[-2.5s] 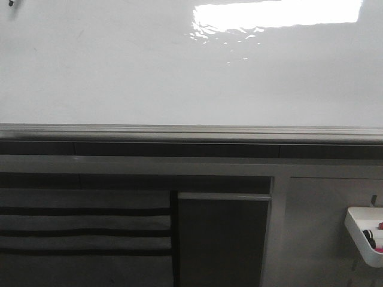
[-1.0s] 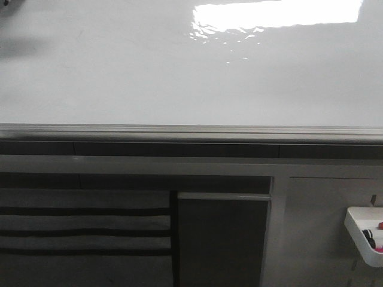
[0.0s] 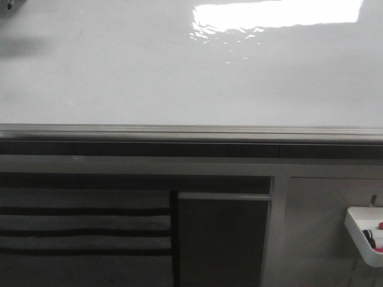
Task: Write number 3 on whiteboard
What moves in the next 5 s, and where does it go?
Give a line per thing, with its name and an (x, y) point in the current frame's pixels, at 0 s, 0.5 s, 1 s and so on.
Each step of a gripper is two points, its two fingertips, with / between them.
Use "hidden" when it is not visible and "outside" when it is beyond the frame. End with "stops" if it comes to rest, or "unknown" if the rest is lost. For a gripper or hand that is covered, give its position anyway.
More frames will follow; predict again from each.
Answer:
black whiteboard marker with taped red magnet: (10, 4) hidden hidden hidden (7, 3) (12, 4) (18, 4) (27, 5) stops
left gripper: outside outside outside outside outside (33, 1)/(61, 3) (38, 3)/(63, 5) (42, 6)/(66, 7) stops

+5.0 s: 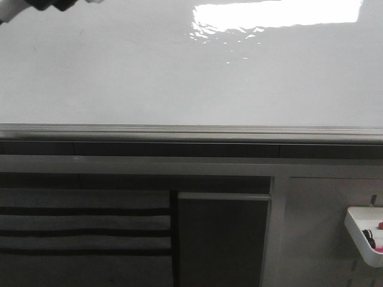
black whiteboard marker with taped red magnet: (29, 5) (122, 5) hidden (341, 19) (259, 12) (238, 35) (231, 56) (237, 91) (212, 26) (236, 15) (273, 22)
right gripper: outside outside outside outside (256, 1)/(271, 4) (244, 25)/(261, 28) (232, 46)/(249, 50) (237, 79)/(255, 82) (221, 16)/(237, 19) (250, 3)/(266, 10) (292, 7)/(307, 20)

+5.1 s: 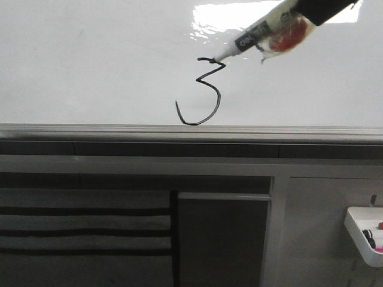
black whiteboard marker with taped red magnet: (280, 23) (221, 10) (203, 8) (175, 11) (123, 12) (71, 13) (30, 25) (32, 32) (32, 34) (33, 37) (33, 39)
left gripper: outside (107, 18)/(111, 5) (157, 33)/(156, 16) (161, 41)/(157, 24) (114, 39)/(109, 25) (67, 36)/(61, 25) (29, 56)/(19, 46) (34, 62)/(23, 53) (35, 61)/(21, 54) (37, 59)/(16, 57) outside

